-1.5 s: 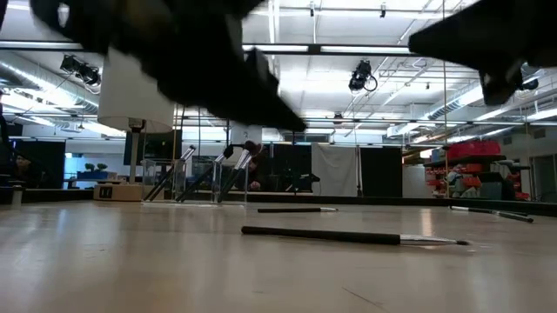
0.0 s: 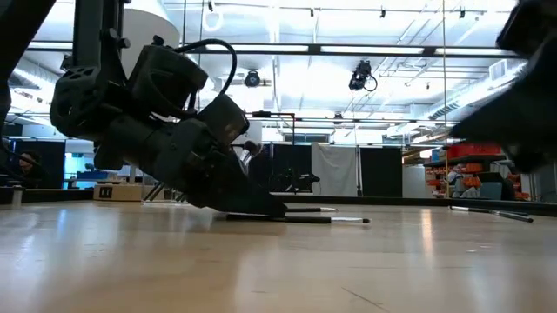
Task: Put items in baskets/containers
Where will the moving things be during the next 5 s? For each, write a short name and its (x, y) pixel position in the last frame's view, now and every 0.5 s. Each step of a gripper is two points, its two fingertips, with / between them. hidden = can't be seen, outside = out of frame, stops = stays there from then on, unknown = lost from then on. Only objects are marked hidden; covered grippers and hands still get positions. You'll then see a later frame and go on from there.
black makeup brush with silver ferrule: (298, 219) (298, 219) (298, 219) (298, 219) (308, 190) (350, 92) (358, 23) (341, 1) (339, 1) (362, 17) (376, 41)
robot's left gripper: (281, 219)/(281, 219) (297, 205)/(296, 204) (313, 235)/(315, 242) (307, 245)/(307, 245) (330, 192)/(330, 192) (374, 88)/(375, 87) outside outside outside (379, 54)/(391, 35) (398, 60)/(409, 48)
robot's right gripper: (455, 130)/(452, 135) (446, 152)/(441, 165) (446, 150)/(441, 164) (466, 141)/(456, 156) (450, 186)/(443, 202) (405, 118)/(404, 137) outside outside outside outside (384, 2)/(384, 3)

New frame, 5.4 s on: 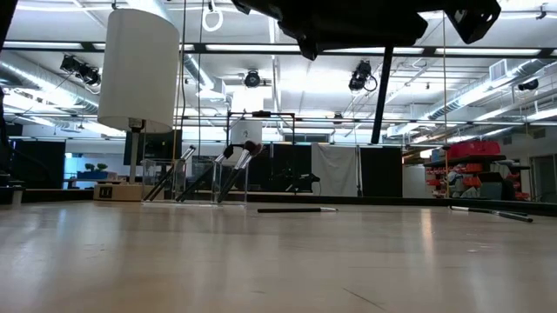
black makeup brush with silver ferrule: (387, 59) (332, 75) (271, 86) (184, 83) (170, 97) (166, 132) (166, 151) (166, 165) (166, 177) stops
robot's left gripper: (413, 33)/(419, 25) (403, 54)/(404, 52) (278, 92)/(279, 91) (198, 75)/(198, 74) (174, 111)/(175, 111) (173, 133)/(175, 133) (173, 137)/(175, 137) (168, 141)/(173, 140) (194, 81)/(198, 75) (210, 52)/(210, 48) (287, 89)/(290, 85)
robot's right gripper: (386, 4)/(386, 4) (399, 4)/(395, 25) outside/(412, 35) (379, 16)/(380, 42) (365, 12)/(368, 38) (362, 12)/(366, 37) (360, 9)/(364, 35) (360, 9)/(364, 35) (369, 57)/(373, 77) (482, 105)/(459, 137) outside

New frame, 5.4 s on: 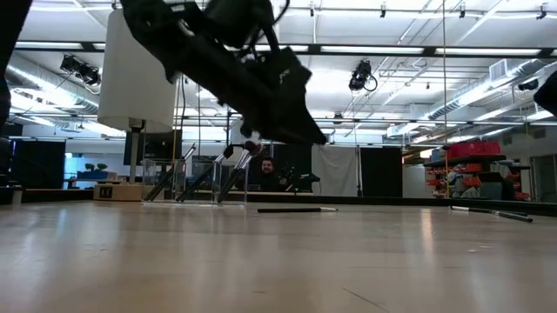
black fine-tipped makeup brush: (298, 210) (298, 210) (298, 210) (298, 210) (302, 211) (323, 190) hidden hidden hidden hidden (344, 10)
robot's left gripper: (311, 143)/(323, 140) (305, 196)/(315, 197) (310, 213)/(321, 215) (313, 232)/(314, 233) (328, 221)/(328, 221) (348, 195)/(349, 195) (388, 100)/(389, 99) outside outside outside outside
robot's right gripper: outside outside/(525, 87) outside/(523, 87) outside/(521, 70) outside/(526, 69) outside/(524, 69) (474, 91)/(457, 119) outside outside outside outside

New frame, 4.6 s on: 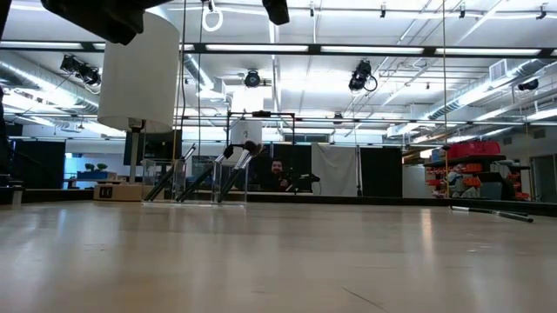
black fine-tipped makeup brush: hidden (344, 10) (326, 41) (323, 45) (291, 82) (259, 99) (245, 88) (238, 130) (242, 157) (244, 169) (244, 169)
robot's left gripper: outside (352, 8)/outside (348, 32)/(355, 14) (360, 22)/(363, 16) (348, 54)/(348, 53) (275, 84)/(275, 83) (262, 79)/(263, 79) (254, 120)/(255, 120) (254, 144)/(256, 143) (249, 146)/(254, 146) (252, 82)/(258, 79)
robot's right gripper: outside outside outside outside outside outside/(411, 9) outside/(405, 21) outside/(402, 12) outside/(402, 11) outside/(402, 11) outside/(397, 22)

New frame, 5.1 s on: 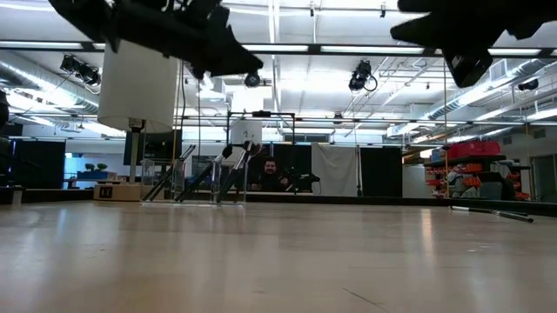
slim black makeup brush: (507, 215) (507, 215) (507, 215) (507, 215) (506, 215) (494, 216) (476, 217) (445, 181) (405, 72) hidden hidden
robot's left gripper: (256, 70)/(261, 66) (248, 75)/(248, 70) (249, 123)/(249, 120) (251, 118)/(252, 114) (251, 118)/(252, 114) (251, 118)/(252, 114) (251, 116)/(251, 112) (258, 100)/(259, 95) (293, 81)/(295, 73) (353, 18)/outside outside
robot's right gripper: (400, 7)/(393, 32) (433, 115)/(433, 128) (529, 185)/(545, 188) (482, 193)/(509, 199) (488, 215)/(508, 215) (471, 221)/(477, 220) (447, 219)/(448, 219) (405, 176)/(405, 176) (375, 82)/(375, 83) outside outside

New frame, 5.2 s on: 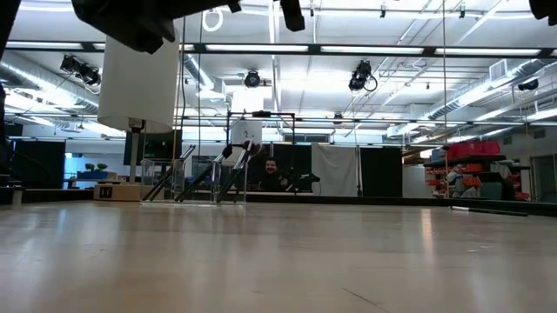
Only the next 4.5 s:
slim black makeup brush: hidden hidden (331, 61) (319, 70) (262, 90) (202, 108) (203, 133) (204, 154) (204, 165) (205, 173)
robot's left gripper: outside outside (337, 78)/(338, 76) (336, 82)/(337, 80) (257, 90)/(257, 90) (202, 121)/(202, 121) (207, 143)/(208, 142) (201, 160)/(202, 160) (199, 160)/(201, 160) (197, 157)/(205, 157)
robot's right gripper: outside outside (376, 5)/(371, 30) (335, 15)/(332, 36) (341, 19)/(337, 37) stops

